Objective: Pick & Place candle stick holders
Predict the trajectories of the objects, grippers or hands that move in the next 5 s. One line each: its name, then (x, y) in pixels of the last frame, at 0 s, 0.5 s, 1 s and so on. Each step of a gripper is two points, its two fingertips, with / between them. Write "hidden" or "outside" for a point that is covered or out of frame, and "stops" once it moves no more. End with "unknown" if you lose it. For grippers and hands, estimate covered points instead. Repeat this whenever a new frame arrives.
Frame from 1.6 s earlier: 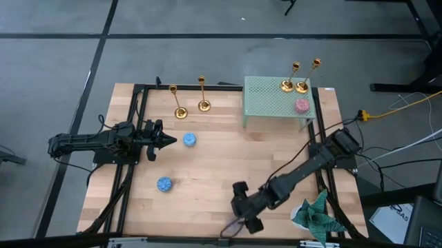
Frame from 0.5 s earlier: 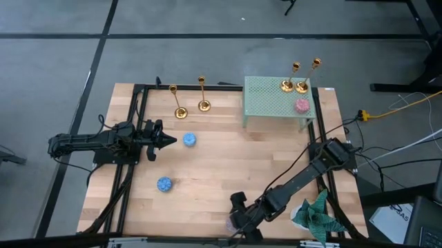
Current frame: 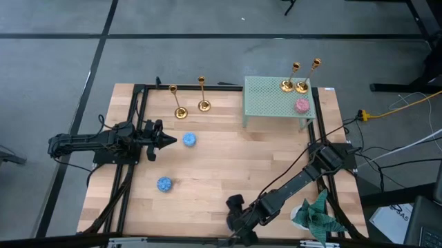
purple patterned candle tin: hidden hidden hidden (220, 194) (223, 167) (235, 137) (251, 111) (261, 99) hidden hidden hidden
robot's right gripper: (235, 233)/(229, 215) (233, 231)/(230, 216) (228, 222)/(227, 208) (222, 201)/(220, 186) (221, 171)/(221, 157) (233, 146)/(236, 132) (245, 115)/(253, 105) (262, 102)/(273, 95) (275, 103)/(288, 99) (279, 105)/(291, 101) (277, 107)/(289, 102)

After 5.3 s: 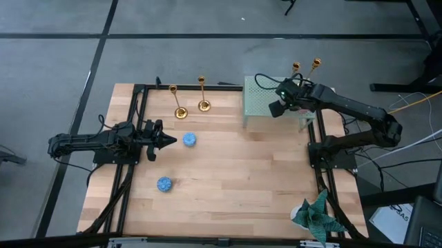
robot's left gripper: (177, 141)/(177, 141) (177, 141)/(177, 141) (177, 141)/(177, 141) (177, 141)/(177, 141) (177, 141)/(177, 141) (177, 141)/(177, 141) (177, 141)/(177, 141) (177, 141)/(177, 141) (178, 134)/(178, 134) (177, 130)/(177, 130) (177, 123)/(177, 124)
robot's right gripper: (277, 106)/(290, 101) (276, 106)/(290, 100) (273, 106)/(289, 99) (264, 122)/(277, 114) (249, 148)/(257, 134) (225, 172)/(227, 154) (204, 178)/(205, 159) (192, 178)/(196, 159) (192, 172)/(198, 154) (192, 165)/(200, 148) (201, 157)/(204, 140)

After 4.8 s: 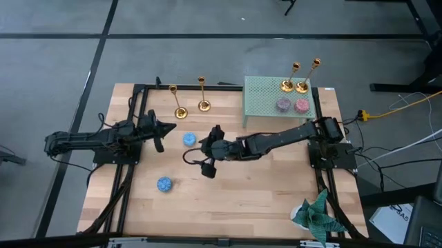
gold candlestick holder: (178, 102) (178, 102) (178, 102) (178, 102) (180, 100) (186, 86) (202, 81) (227, 79) (250, 72) (264, 71) (263, 72)
robot's left gripper: (177, 126)/(177, 126) (171, 109)/(175, 114) (171, 97)/(178, 103) (178, 98)/(183, 102) (182, 98)/(183, 99) (190, 80)/(190, 81) (202, 77)/(202, 78) (233, 78)/(233, 78) (258, 69)/(258, 70) (268, 65)/(268, 66) (271, 72)/(271, 72)
robot's right gripper: (194, 159)/(199, 141) (203, 151)/(205, 134) (204, 145)/(206, 129) (207, 146)/(208, 130) (210, 146)/(211, 130) (215, 144)/(217, 129) (231, 150)/(229, 135) (247, 151)/(244, 136) (251, 157)/(248, 140) (251, 155)/(249, 139) (261, 160)/(256, 143)

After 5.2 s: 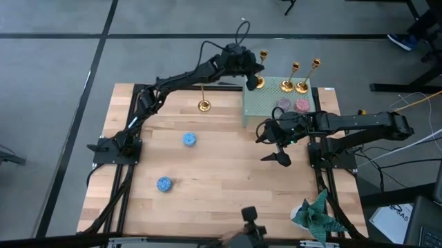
robot's left gripper: (264, 68)/(264, 68) (261, 66)/(261, 66) (260, 68)/(261, 69) (258, 63)/(260, 70) (241, 66)/(242, 73) (217, 61)/(220, 68) (197, 79)/(200, 84) (196, 94)/(199, 99) stops
robot's right gripper: (261, 160)/(256, 143) (261, 160)/(256, 143) (260, 156)/(256, 139) (259, 154)/(256, 137) (259, 154)/(256, 137) (258, 152)/(256, 135) (258, 151)/(256, 134) (257, 150)/(256, 133) (257, 149)/(256, 132) (254, 126)/(260, 109) (255, 86)/(269, 74)

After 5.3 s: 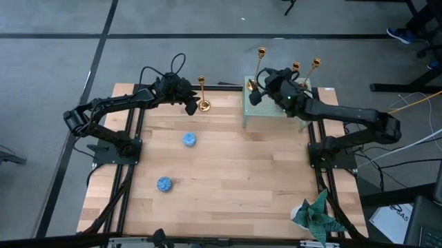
gold candlestick holder: (257, 70) (257, 70) (257, 70) (258, 70) (261, 68) (267, 67) (277, 70) stops
robot's right gripper: (250, 79)/(265, 69) (254, 70)/(269, 62) (251, 69)/(262, 63) (255, 65)/(260, 63) (260, 62)/(261, 61) (269, 58)/(269, 58) (275, 66)/(275, 66) (280, 64)/(281, 64) (279, 63)/(280, 63) (276, 64)/(280, 63) (270, 68)/(279, 64)

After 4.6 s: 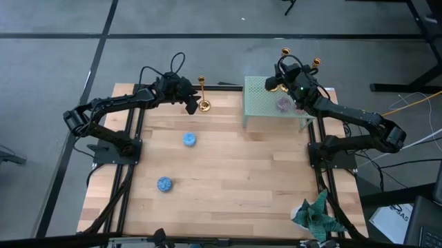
robot's right gripper: (275, 64)/(280, 63) (268, 70)/(278, 65) (272, 71)/(283, 66) (274, 70)/(281, 67) (278, 68)/(279, 67) (278, 63)/(279, 62) (277, 64)/(279, 64) (274, 67)/(280, 65) (273, 72)/(285, 67) (277, 76)/(288, 72) (274, 85)/(285, 81)

